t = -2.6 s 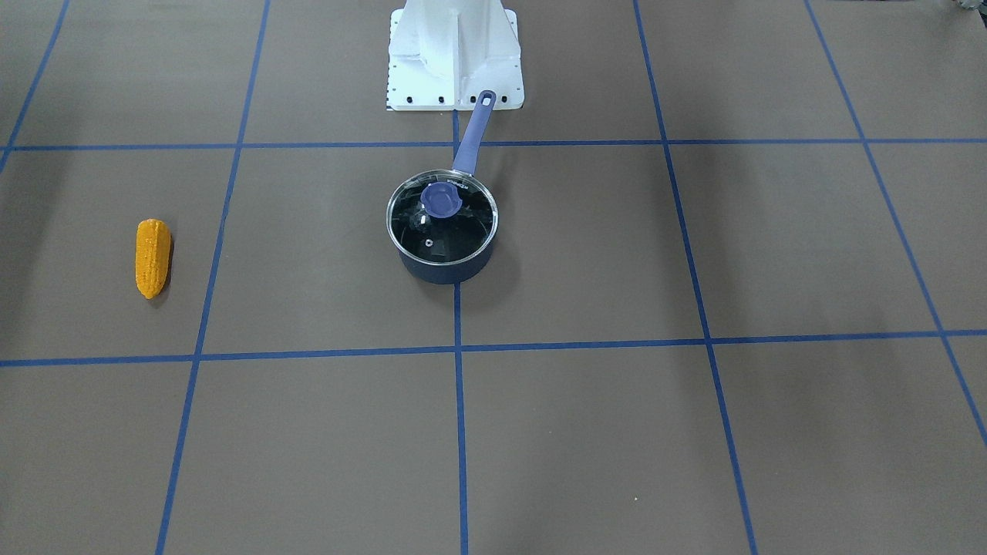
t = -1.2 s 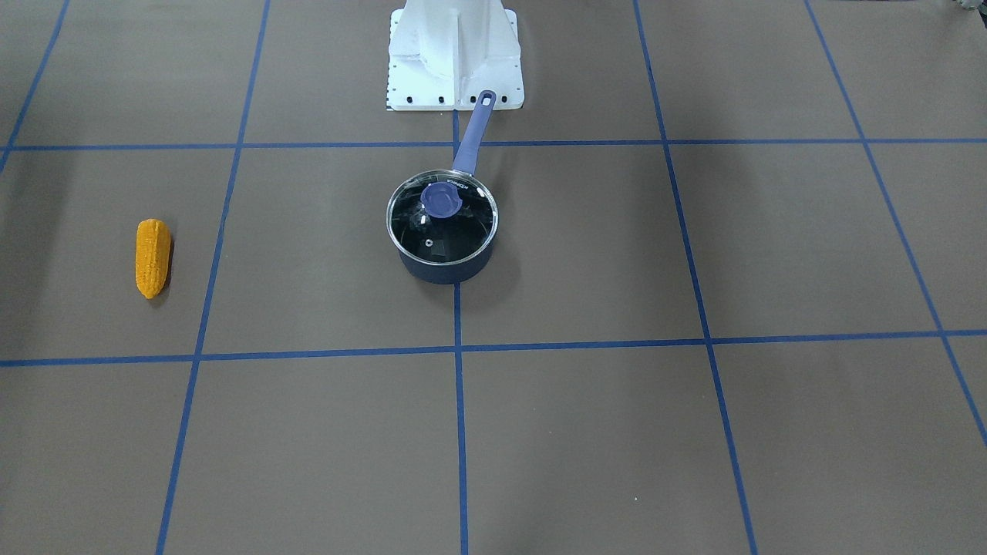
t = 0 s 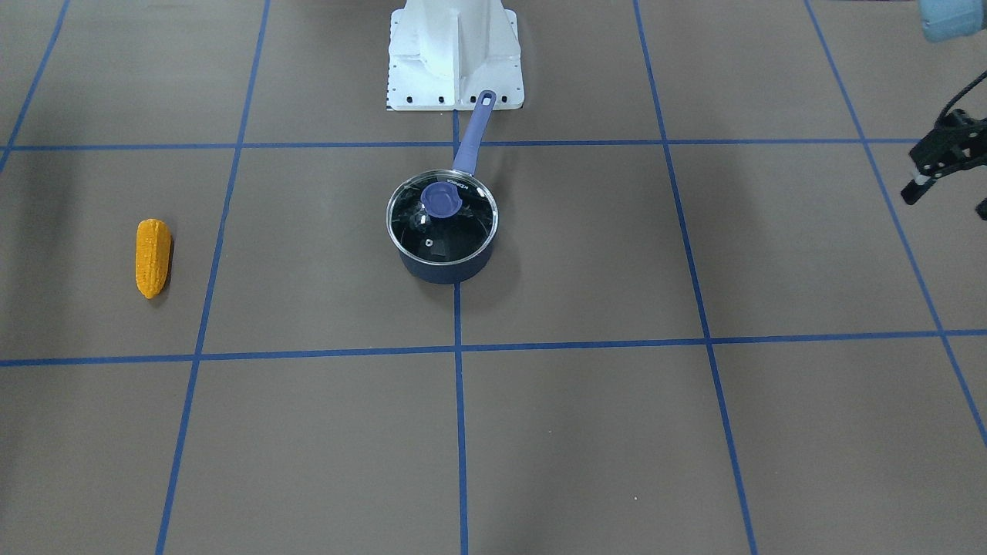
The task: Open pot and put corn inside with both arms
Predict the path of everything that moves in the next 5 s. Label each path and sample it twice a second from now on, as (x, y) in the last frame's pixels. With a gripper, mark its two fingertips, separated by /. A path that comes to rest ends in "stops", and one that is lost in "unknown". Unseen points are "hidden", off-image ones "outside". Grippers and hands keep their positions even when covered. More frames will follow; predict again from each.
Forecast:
glass lid with blue knob: (441, 216) (441, 216) (441, 216) (441, 216) (441, 216) (441, 216) (441, 216) (441, 217) (464, 215) (516, 205) (569, 195)
robot's left gripper: (923, 220)/(856, 208) (703, 214)/(642, 212) (566, 194)/(506, 197) (482, 199)/(424, 205) (469, 193)/(413, 197) (467, 194)/(411, 197) (464, 198)/(409, 201) (462, 202)/(417, 205) (460, 203)/(420, 206) (472, 187)/(434, 189) (571, 167)/(532, 164)

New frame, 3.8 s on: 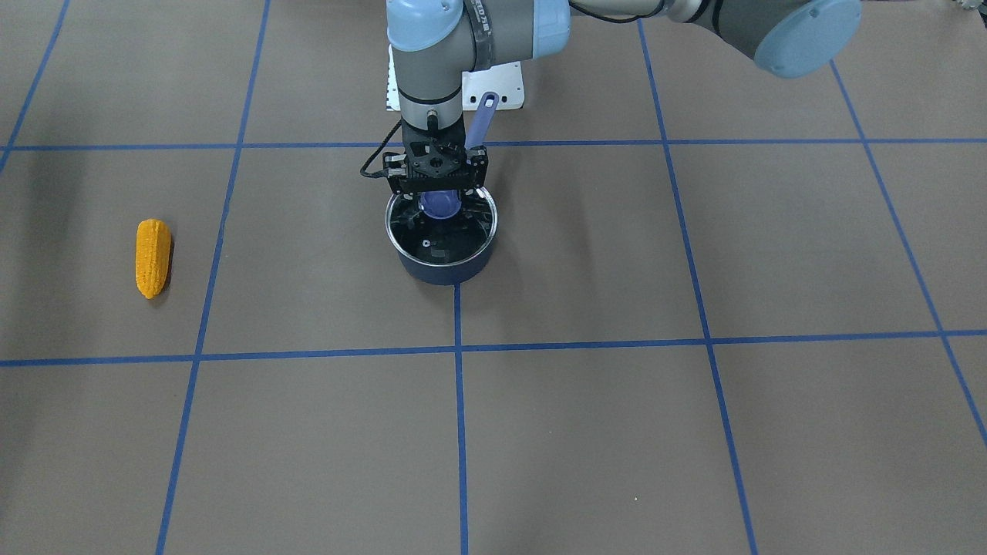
glass lid with blue knob: (441, 219) (493, 209) (546, 199) (599, 190) (667, 210) (734, 229) (779, 242) stops
robot's left gripper: (461, 203)/(419, 206) (460, 201)/(423, 203) (516, 168)/(477, 167) (651, 180)/(611, 175) (765, 198)/(726, 188) (804, 220)/(769, 207) (802, 238)/(771, 224) (802, 240)/(766, 222) (880, 249)/(824, 227) outside outside
robot's right gripper: outside outside outside outside outside outside outside outside outside outside (79, 261)/(17, 271)

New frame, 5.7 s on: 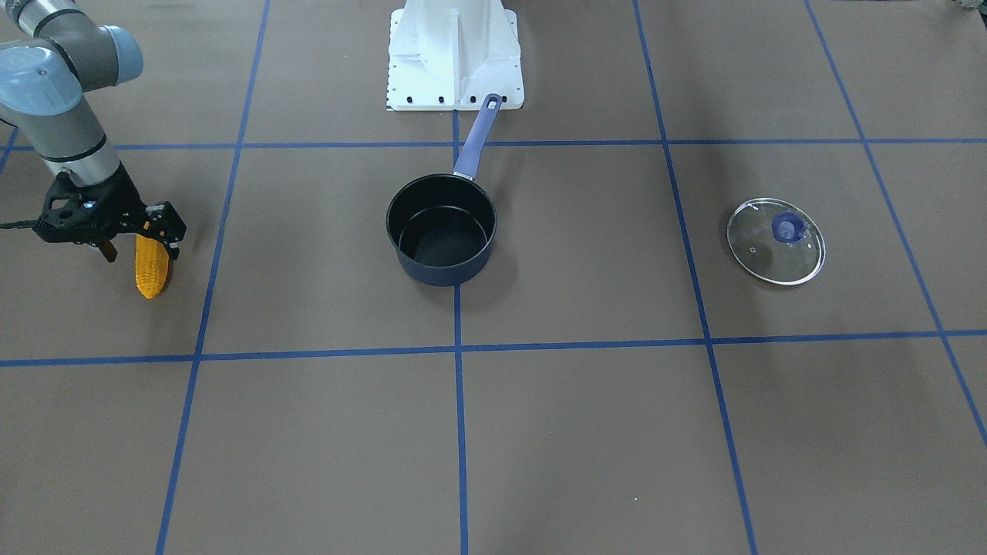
yellow corn cob: (153, 257) (155, 257) (165, 258) (239, 259) (312, 260) (370, 251) (420, 237) (444, 230) stops
robot's right gripper: (180, 259)/(123, 260) (180, 244)/(128, 246) (181, 245)/(157, 247) (206, 255)/(182, 258) (313, 262)/(286, 263) (430, 226)/(404, 226) (467, 214)/(427, 213) (446, 240)/(384, 239) (249, 341)/(170, 346) outside outside

